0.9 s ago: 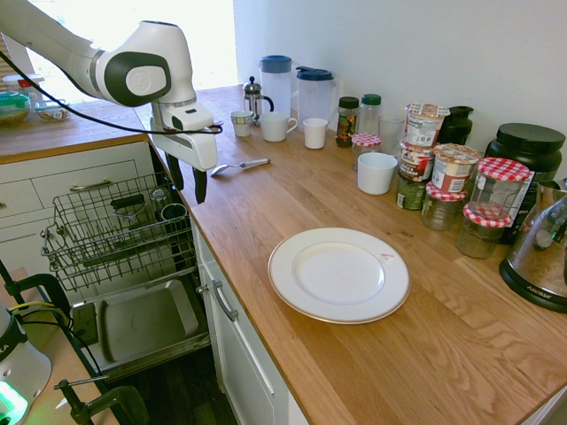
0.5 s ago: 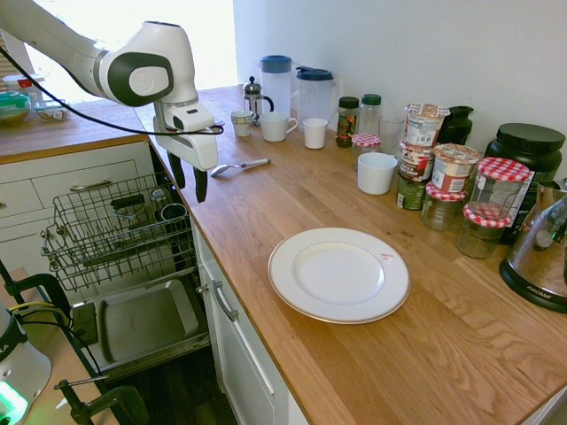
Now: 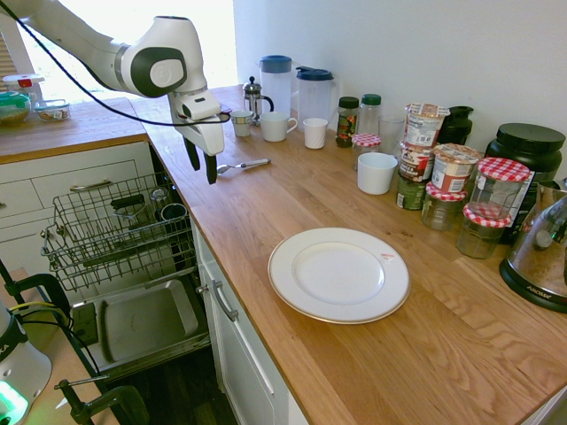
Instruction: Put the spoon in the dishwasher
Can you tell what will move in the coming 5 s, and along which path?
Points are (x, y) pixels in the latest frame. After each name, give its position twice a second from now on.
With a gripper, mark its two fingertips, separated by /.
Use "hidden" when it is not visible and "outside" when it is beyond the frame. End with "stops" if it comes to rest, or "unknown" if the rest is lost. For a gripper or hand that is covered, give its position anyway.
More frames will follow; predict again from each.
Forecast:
metal spoon with grey handle: (241, 166) (241, 166) (241, 166) (241, 166) (241, 166) (241, 166) (240, 166) (206, 154) (169, 154) (149, 153) (109, 165)
gripper: (214, 180)/(200, 168) (234, 168)/(223, 157) (246, 172)/(236, 162) (247, 173)/(237, 164) (246, 173)/(238, 166) (241, 172)/(238, 169) (238, 170)/(238, 169) (208, 156)/(207, 155) (165, 156)/(164, 156) (152, 154)/(151, 154) (103, 167)/(103, 166)

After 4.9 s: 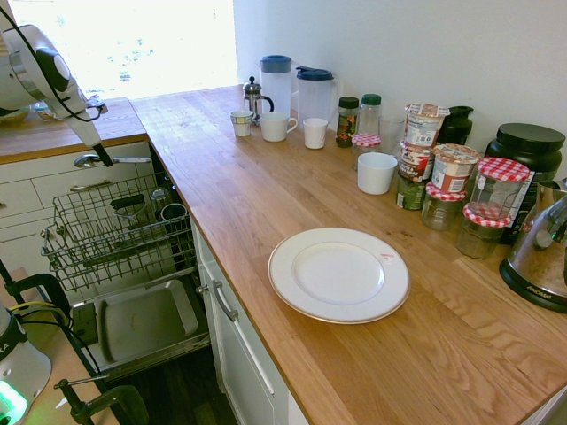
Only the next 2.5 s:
metal spoon with grey handle: (111, 160) (99, 194) (102, 223) (114, 239) (121, 244) (123, 245)
gripper: (108, 163)/(108, 163) (87, 196)/(87, 195) (101, 229)/(101, 229) (112, 244)/(112, 244) (119, 248)/(119, 248) (119, 250)/(117, 246)

